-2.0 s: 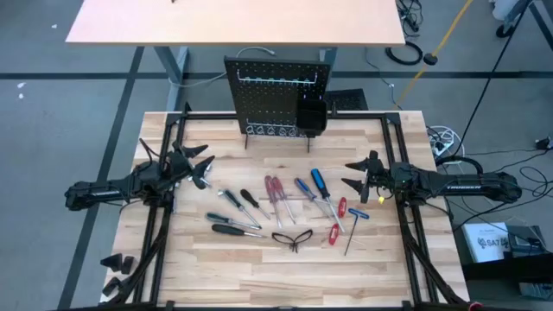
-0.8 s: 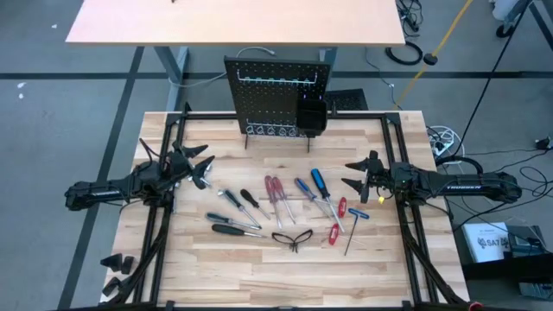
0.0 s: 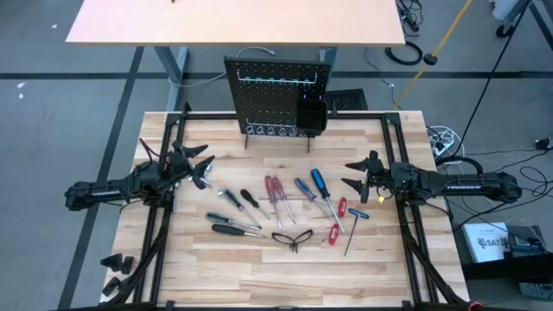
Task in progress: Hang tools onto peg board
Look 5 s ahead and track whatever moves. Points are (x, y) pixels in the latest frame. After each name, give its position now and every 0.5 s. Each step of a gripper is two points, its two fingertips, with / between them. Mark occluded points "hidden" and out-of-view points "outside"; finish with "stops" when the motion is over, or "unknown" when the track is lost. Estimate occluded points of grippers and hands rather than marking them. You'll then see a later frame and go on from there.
robot's left gripper: (209, 146)/(215, 157) (209, 146)/(215, 157) (209, 146)/(215, 157) (209, 146)/(215, 157) (209, 146)/(215, 157) (209, 146)/(215, 157) (209, 146)/(215, 157) (209, 148)/(213, 159) (221, 145)/(225, 158) (234, 155)/(237, 168) (235, 156)/(238, 169)
robot's right gripper: (341, 179)/(345, 166) (341, 179)/(345, 166) (341, 179)/(345, 166) (341, 179)/(345, 166) (341, 179)/(345, 166) (341, 178)/(345, 166) (348, 153)/(353, 146) (349, 156)/(352, 145) (336, 152)/(342, 138) (334, 173)/(343, 165) (329, 180)/(340, 174)

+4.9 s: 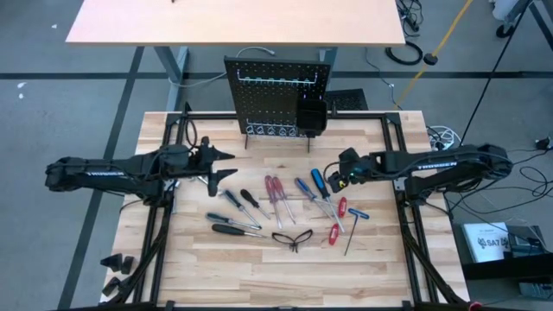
blue and black screwdriver: (326, 195) (326, 195) (326, 195) (327, 195) (323, 191) (308, 180) (303, 151) (317, 102) (317, 79) (321, 73) (321, 71)
robot's right gripper: (330, 179)/(341, 173) (325, 184)/(336, 180) (316, 187)/(326, 180) (318, 190)/(326, 185) (317, 183)/(323, 179) (297, 178)/(303, 172) (292, 146)/(298, 139) (309, 91)/(316, 86) (311, 76)/(318, 72) (314, 69)/(321, 66) (314, 67)/(322, 63)

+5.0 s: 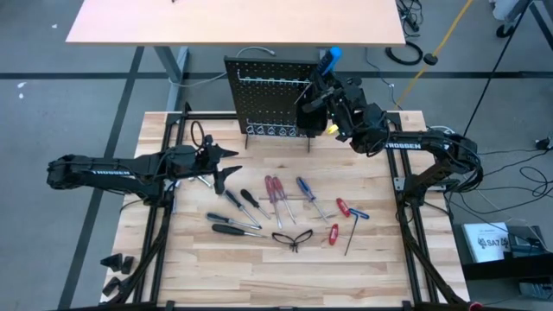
robot's left gripper: (238, 153)/(242, 166) (238, 153)/(242, 166) (238, 153)/(242, 166) (238, 153)/(242, 166) (238, 153)/(242, 166) (240, 158)/(243, 170) (240, 158)/(243, 170) (240, 158)/(243, 170) (240, 158)/(243, 170) (236, 169)/(238, 181) (225, 171)/(228, 182)
robot's right gripper: (314, 67)/(322, 63) (309, 70)/(316, 66) (306, 73)/(318, 68) (307, 81)/(323, 75) (313, 98)/(329, 93) (284, 158)/(296, 146) (282, 197)/(288, 184) (284, 194)/(290, 183) (301, 196)/(307, 185) (312, 196)/(319, 185) (307, 192)/(314, 182)

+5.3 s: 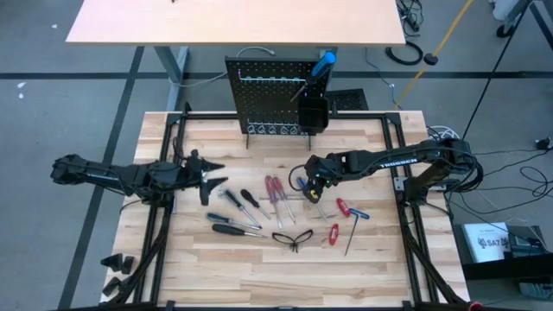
small black screwdriver: (253, 202) (253, 202) (253, 202) (253, 202) (253, 202) (257, 201) (242, 184) (257, 175) (262, 178) (260, 186) (260, 189)
robot's left gripper: (224, 164)/(228, 176) (214, 154)/(218, 167) (220, 166)/(222, 179) (221, 168)/(222, 181) (221, 168)/(222, 181) (221, 168)/(222, 181) (221, 168)/(222, 181) (222, 169)/(222, 181) (229, 167)/(229, 179) (247, 177)/(245, 190) (260, 183)/(259, 196)
robot's right gripper: (306, 187)/(313, 177) (306, 188)/(314, 178) (272, 196)/(277, 186) (255, 197)/(261, 186) (253, 204)/(259, 194) (262, 200)/(263, 197) (242, 185)/(243, 181) (260, 170)/(263, 165) (257, 180)/(259, 176) (254, 188)/(255, 184) (256, 192)/(257, 188)

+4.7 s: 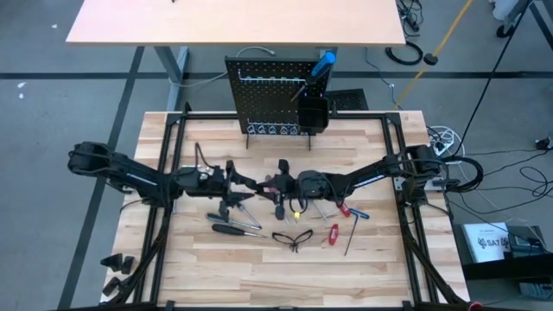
small black screwdriver: (260, 189) (260, 189) (260, 189) (260, 188) (260, 187) (270, 179) (296, 162) (322, 144) (326, 127) (318, 116) (314, 114)
robot's left gripper: (256, 182)/(255, 195) (261, 185)/(260, 196) (261, 187)/(261, 194) (261, 186)/(261, 192) (261, 185)/(261, 191) (261, 182)/(262, 191) (243, 168)/(245, 183) (239, 165)/(242, 180) stops
robot's right gripper: (255, 190)/(256, 186) (256, 193)/(257, 188) (256, 195)/(257, 186) (255, 204)/(256, 189) (255, 195)/(256, 184) (255, 185)/(256, 181) (283, 168)/(285, 165) (322, 146)/(324, 145) (330, 125)/(331, 125) (317, 119)/(319, 119) (316, 118)/(318, 118)

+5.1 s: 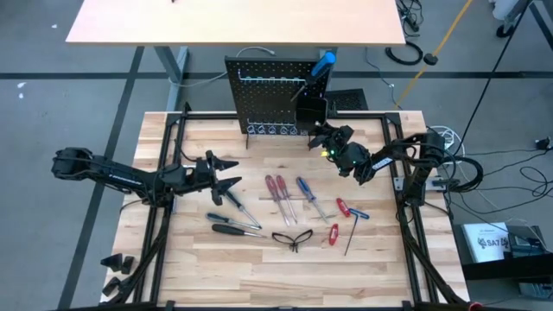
robot's right gripper: (317, 118)/(319, 118) (315, 119)/(317, 118) (308, 123)/(311, 122) (305, 123)/(307, 121) (304, 123)/(307, 122) (305, 124)/(308, 122) (303, 128)/(308, 125) (299, 131)/(311, 125) (297, 143)/(309, 135) (286, 172)/(295, 163) (259, 212)/(261, 198)

